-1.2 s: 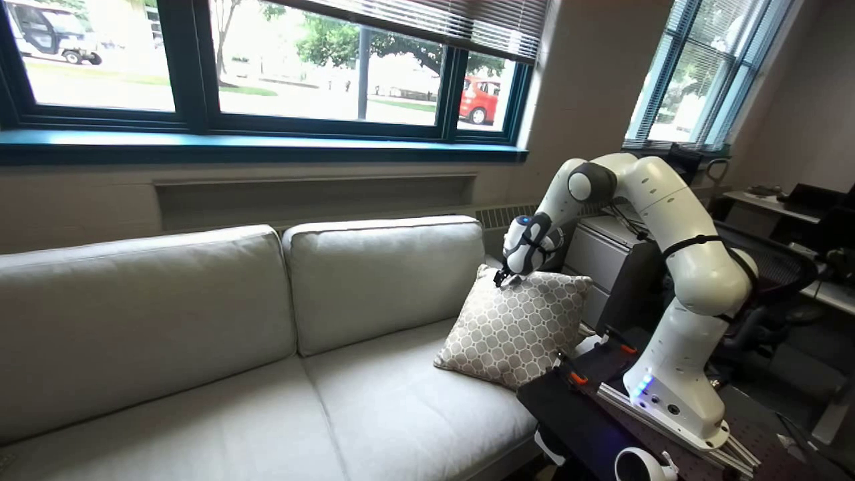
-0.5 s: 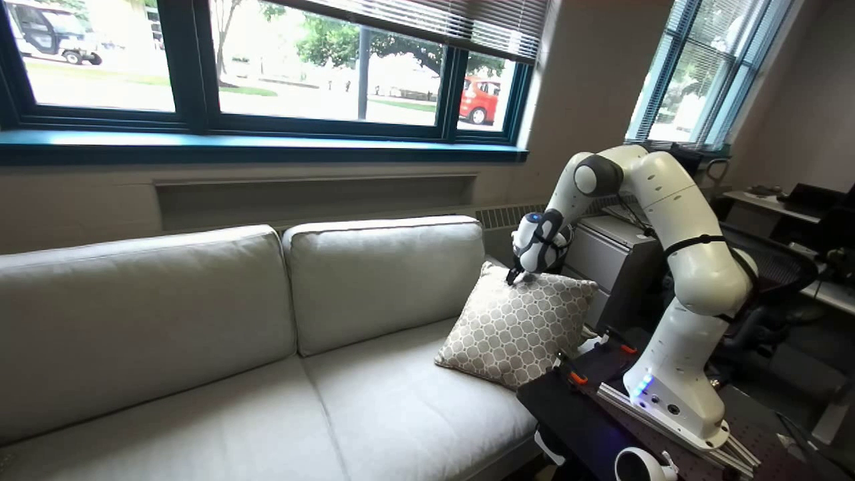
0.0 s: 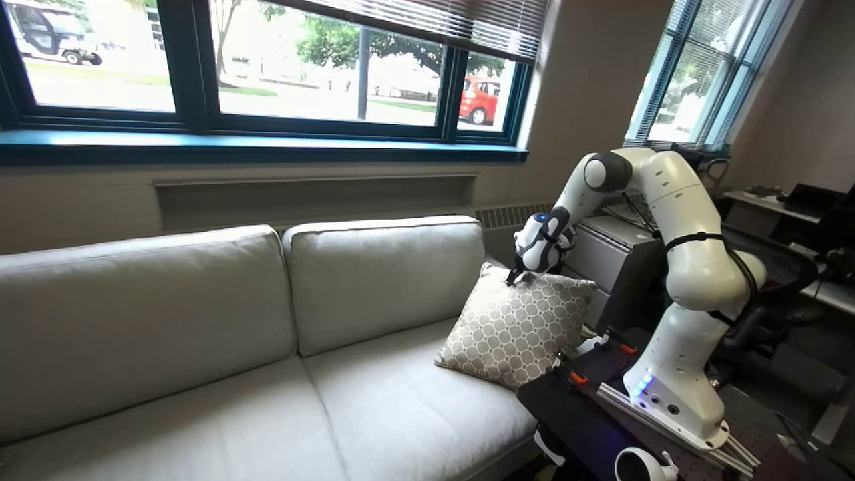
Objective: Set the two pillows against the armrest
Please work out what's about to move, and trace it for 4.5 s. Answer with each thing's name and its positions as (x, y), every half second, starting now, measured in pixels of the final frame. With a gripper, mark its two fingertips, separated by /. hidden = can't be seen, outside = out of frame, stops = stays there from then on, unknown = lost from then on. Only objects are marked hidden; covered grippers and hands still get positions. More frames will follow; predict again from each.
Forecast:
gripper: (519, 273)/(510, 284) (511, 265)/(501, 278) (516, 262)/(507, 277) (518, 271)/(513, 284) (517, 282)/(514, 290) (507, 285)/(505, 288) (498, 280)/(498, 280) (499, 270)/(499, 270) (508, 256)/(507, 256) (507, 251)/(507, 251)

